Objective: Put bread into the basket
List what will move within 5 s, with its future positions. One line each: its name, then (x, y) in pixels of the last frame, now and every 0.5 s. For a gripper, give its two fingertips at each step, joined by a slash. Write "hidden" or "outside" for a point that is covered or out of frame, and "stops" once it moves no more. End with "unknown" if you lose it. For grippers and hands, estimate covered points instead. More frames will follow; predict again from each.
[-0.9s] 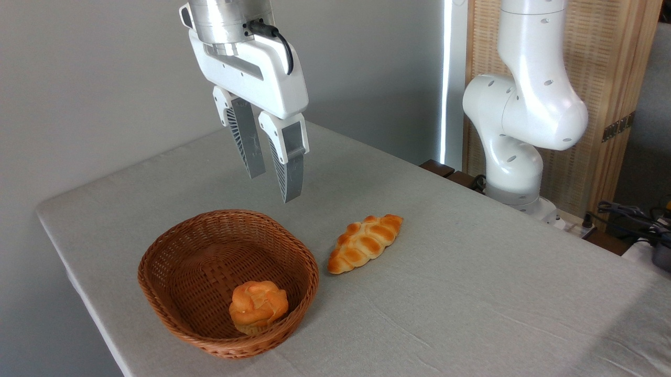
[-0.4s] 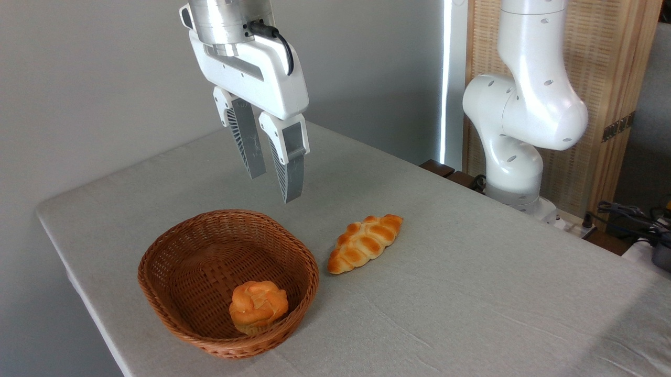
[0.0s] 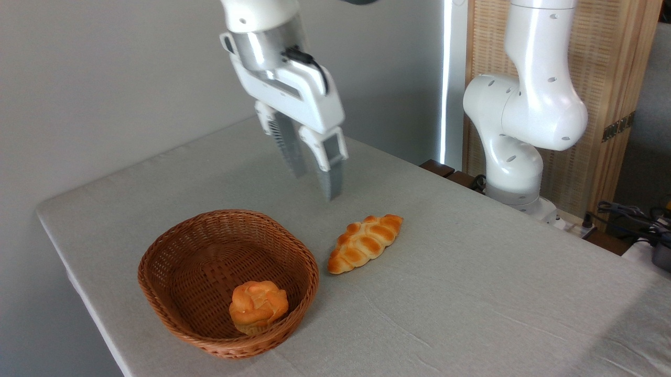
long braided bread: (365, 243) (365, 243) (365, 242) (364, 242) (364, 243) (354, 231) (313, 207) (233, 229) (207, 241) (206, 251) (208, 261)
robot gripper: (300, 176)/(334, 198) (338, 222)/(370, 244) (349, 237)/(379, 256) (350, 237)/(378, 256) (352, 239)/(372, 253) (343, 226)/(356, 236) (305, 200)/(313, 209) (229, 221)/(231, 230) (207, 236)/(207, 246) (219, 216)/(228, 231) (236, 188)/(256, 209)

